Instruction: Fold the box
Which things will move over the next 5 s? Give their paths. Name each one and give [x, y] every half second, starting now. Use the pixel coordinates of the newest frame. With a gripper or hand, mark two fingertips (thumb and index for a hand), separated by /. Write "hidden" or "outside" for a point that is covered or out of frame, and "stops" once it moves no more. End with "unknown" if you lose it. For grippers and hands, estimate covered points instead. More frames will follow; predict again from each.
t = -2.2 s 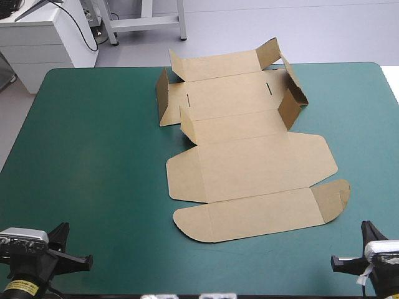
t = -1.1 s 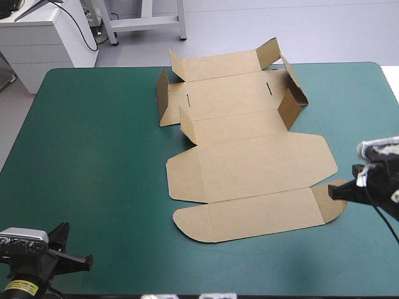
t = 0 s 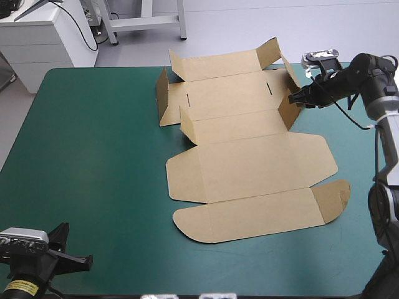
brown cardboard box: [248, 146] [248, 146] [250, 150] [243, 159] [231, 169] [217, 180] [210, 187] [209, 190] [207, 193] stops
right gripper: [297, 105]/[311, 107] [289, 109]/[299, 110] [285, 108]/[289, 108] [268, 106]/[271, 105] [245, 110]/[248, 108] [225, 119]/[227, 116] [211, 127]/[212, 124] [208, 128]/[209, 125] [207, 130]/[209, 125] [213, 132]/[216, 122] [243, 98]/[250, 90]

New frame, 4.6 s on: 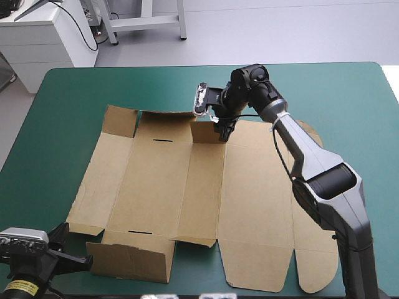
left gripper: [63, 223]/[68, 224] [63, 223]/[68, 224] [63, 223]/[68, 224] [63, 223]/[68, 224] [63, 220]/[68, 221] [59, 202]/[64, 203] [61, 187]/[65, 188] [70, 177]/[72, 181] [74, 173]/[71, 178] [78, 177]/[67, 183] [86, 182]/[68, 189]
right gripper: [215, 131]/[218, 120] [250, 94]/[258, 86] [294, 120]/[304, 114] [317, 154]/[331, 148] [329, 189]/[345, 184] [332, 206]/[342, 203] [334, 217]/[340, 215] [334, 217]/[340, 215] [333, 218]/[339, 216] [333, 220]/[339, 218] [332, 221]/[339, 219]

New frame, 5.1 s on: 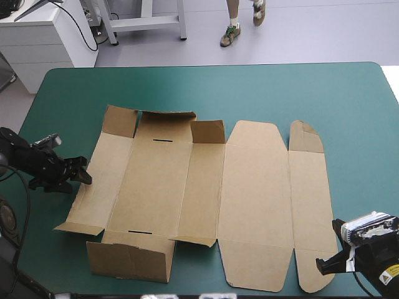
brown cardboard box: [208, 194] [217, 194] [231, 193] [234, 192] [222, 190] [236, 188] [232, 189] [230, 192] [230, 197] [230, 202] [229, 205]
left gripper: [91, 182]/[72, 191] [114, 179]/[89, 189] [134, 191]/[124, 195] [135, 189]/[132, 191] [126, 176]/[124, 179] [139, 133]/[137, 135] [178, 114]/[178, 112] [202, 108]/[202, 104] [204, 119]/[205, 115] [207, 131]/[207, 126] [208, 137]/[209, 133]
right gripper: [332, 221]/[339, 219] [333, 221]/[339, 219] [333, 221]/[339, 219] [333, 221]/[339, 219] [333, 221]/[339, 219] [333, 221]/[339, 219] [333, 221]/[339, 219] [333, 215]/[339, 214] [333, 202]/[339, 201] [332, 189]/[338, 187] [328, 155]/[333, 155]
passer-by's hand: outside [215, 8]/[219, 13] [134, 45]/[140, 51] [36, 83]/[40, 87] outside outside outside outside outside outside outside

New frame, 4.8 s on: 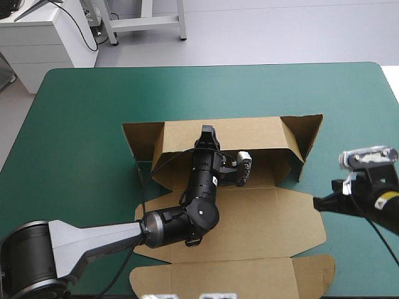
brown cardboard box: [229, 205] [229, 205] [229, 205] [228, 206] [225, 207] [223, 207] [222, 207] [221, 207] [221, 207] [221, 207] [218, 208]
right gripper: [332, 181]/[338, 180] [322, 122]/[327, 122] [304, 104]/[308, 104] [303, 121]/[307, 121] [303, 137]/[306, 140] [295, 151]/[298, 153] [289, 167]/[291, 167] [282, 183]/[285, 180] [273, 181]/[275, 178] [263, 177]/[267, 174] [263, 164]/[270, 162]

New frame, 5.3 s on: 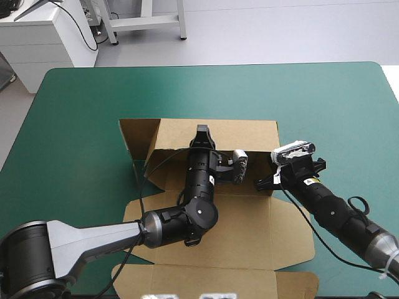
brown cardboard box: [214, 209] [217, 209] [229, 202] [231, 197] [229, 196] [227, 195] [229, 197] [234, 198] [232, 191] [230, 182] [230, 179]
left gripper: [203, 136]/[203, 132] [209, 144]/[211, 127] [218, 155]/[222, 128] [218, 173]/[221, 149] [157, 153]/[159, 141] [95, 133]/[97, 132] [59, 121]/[61, 129] stops
right gripper: [268, 158]/[278, 156] [269, 156]/[275, 154] [270, 137]/[275, 135] [261, 126]/[267, 124] [263, 127]/[268, 126] [264, 128]/[269, 127] [267, 131]/[272, 131] [271, 132]/[276, 131] [275, 124]/[280, 123] [270, 119]/[277, 118] [267, 114]/[282, 113]

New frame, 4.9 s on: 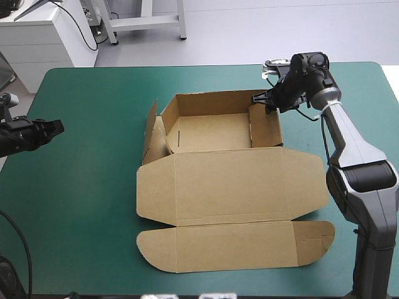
brown cardboard box: [230, 179] [230, 179] [231, 176] [233, 169] [236, 161] [228, 149] [224, 148] [240, 150] [250, 151] stops
left gripper: [60, 121]/[63, 130] [60, 121]/[63, 130] [60, 121]/[63, 130] [60, 121]/[63, 130] [60, 121]/[62, 130] [68, 122]/[71, 131] [118, 121]/[119, 126] [145, 116]/[146, 121] [158, 115]/[159, 119] [164, 106]/[165, 112] [168, 102]/[169, 108]
right gripper: [267, 113]/[281, 112] [266, 116]/[286, 116] [267, 116]/[288, 116] [271, 110]/[285, 109] [275, 104]/[282, 103] [287, 85]/[293, 84] [287, 84]/[292, 84] [290, 89]/[296, 88] [293, 92]/[298, 91] stops

